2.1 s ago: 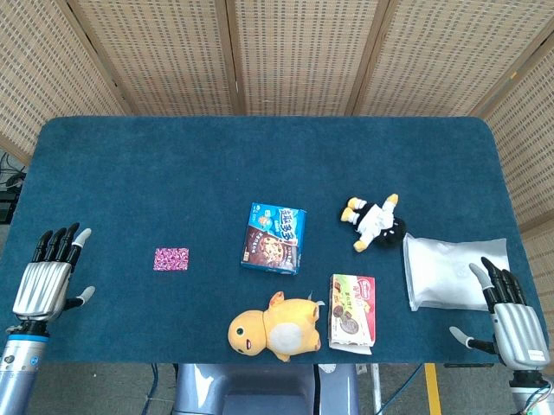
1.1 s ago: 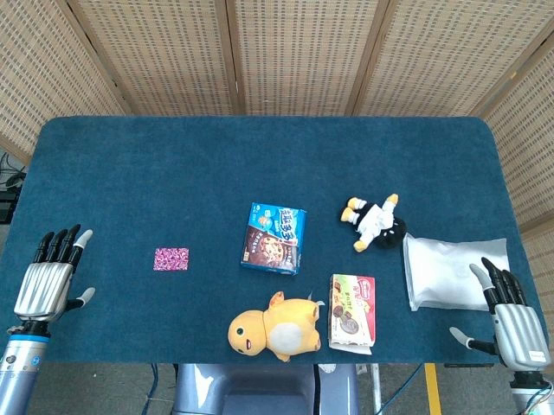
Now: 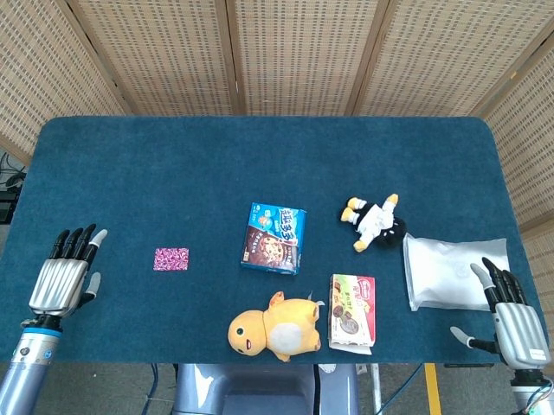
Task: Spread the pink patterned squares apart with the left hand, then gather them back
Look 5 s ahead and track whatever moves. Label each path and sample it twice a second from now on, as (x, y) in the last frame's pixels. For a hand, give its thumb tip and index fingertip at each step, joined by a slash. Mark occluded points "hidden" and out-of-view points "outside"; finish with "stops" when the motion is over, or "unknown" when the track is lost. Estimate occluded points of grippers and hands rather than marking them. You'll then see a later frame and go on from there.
pink patterned square: (171, 259) (171, 259) (171, 259) (171, 259) (171, 259) (171, 259) (171, 259) (170, 257) (160, 256) (143, 255) (128, 256)
left robot hand: (98, 274)/(106, 231) (106, 267)/(123, 232) (118, 265)/(135, 230) (127, 267)/(144, 233) (138, 271)/(156, 240) (147, 276)/(165, 249) (153, 281)/(170, 257) (156, 279)/(172, 255) (141, 278)/(155, 254) (122, 280)/(135, 255) (109, 278)/(122, 252)

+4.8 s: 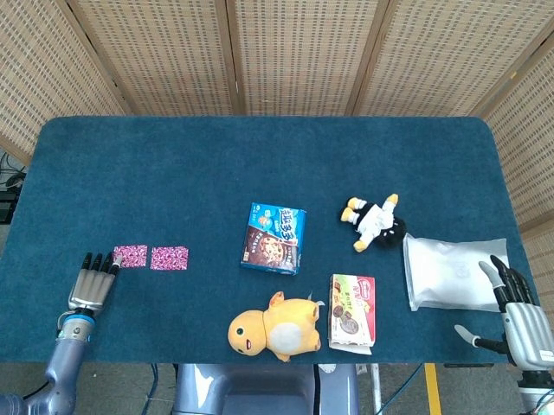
pink patterned square: (168, 259) (168, 259) (168, 259) (168, 259) (168, 259) (168, 259) (166, 267) (168, 276) (169, 285) (167, 290) (165, 292)
left robot hand: (108, 281)/(121, 257) (110, 273)/(123, 244) (147, 278)/(163, 253) (152, 278)/(168, 253) (151, 280)/(167, 255) (150, 282)/(165, 259) (149, 290)/(164, 266) (150, 298)/(166, 275) (150, 308)/(167, 284) (148, 312)/(165, 289) (147, 312)/(165, 287)

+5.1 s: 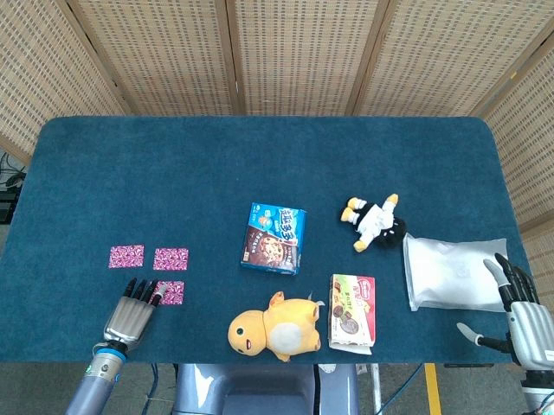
left robot hand: (148, 311)/(166, 285) (140, 285)/(151, 238) (144, 267)/(149, 230) (156, 267)/(161, 234) (164, 269)/(168, 239) (164, 272)/(169, 242) (163, 272)/(169, 244) stops

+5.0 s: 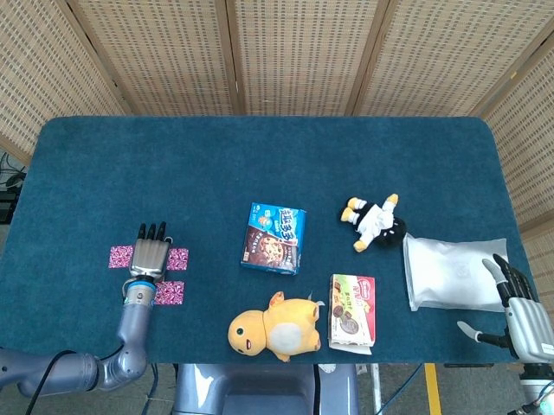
pink patterned square: (171, 259) (171, 260) (170, 259) (163, 253) (141, 252) (128, 256) (121, 254) stops
left robot hand: (163, 271)/(168, 247) (162, 271)/(167, 248) (161, 270)/(166, 247) (154, 264)/(159, 240) (132, 264)/(136, 240) (119, 268)/(124, 244) (113, 267)/(117, 242) (116, 268)/(118, 243) (116, 269)/(119, 241) (128, 272)/(130, 239) (151, 288)/(154, 255)

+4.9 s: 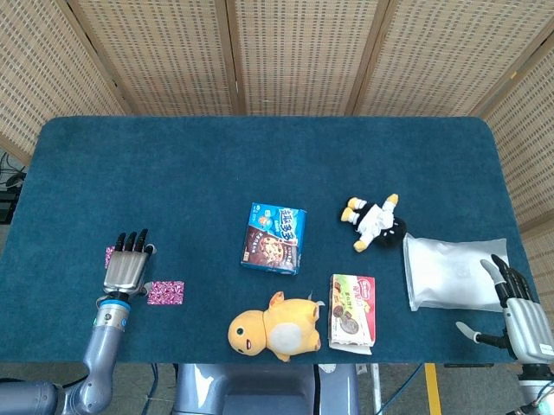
pink patterned square: (165, 292) (165, 292) (165, 292) (165, 292) (165, 292) (165, 292) (166, 293) (166, 293) (168, 292) (162, 285) (141, 267)
left robot hand: (151, 284)/(154, 251) (151, 299)/(155, 265) (149, 306)/(152, 275) (153, 306)/(156, 276) (156, 307)/(158, 278) (158, 306)/(160, 279) (158, 305)/(160, 281) (158, 305)/(160, 281) (160, 304)/(161, 280) (155, 297)/(155, 273) (133, 279)/(134, 254)

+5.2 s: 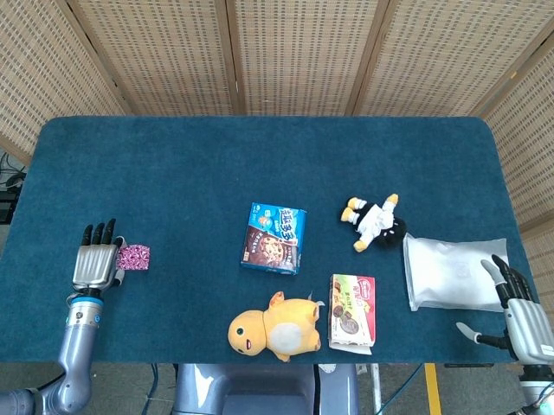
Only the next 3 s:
pink patterned square: (132, 259) (113, 252) (117, 253) stops
left robot hand: (123, 271)/(124, 246) (105, 264)/(105, 239) (109, 266)/(108, 241) (109, 268)/(108, 243) (109, 267)/(108, 240) (111, 269)/(109, 232) (114, 271)/(110, 222)

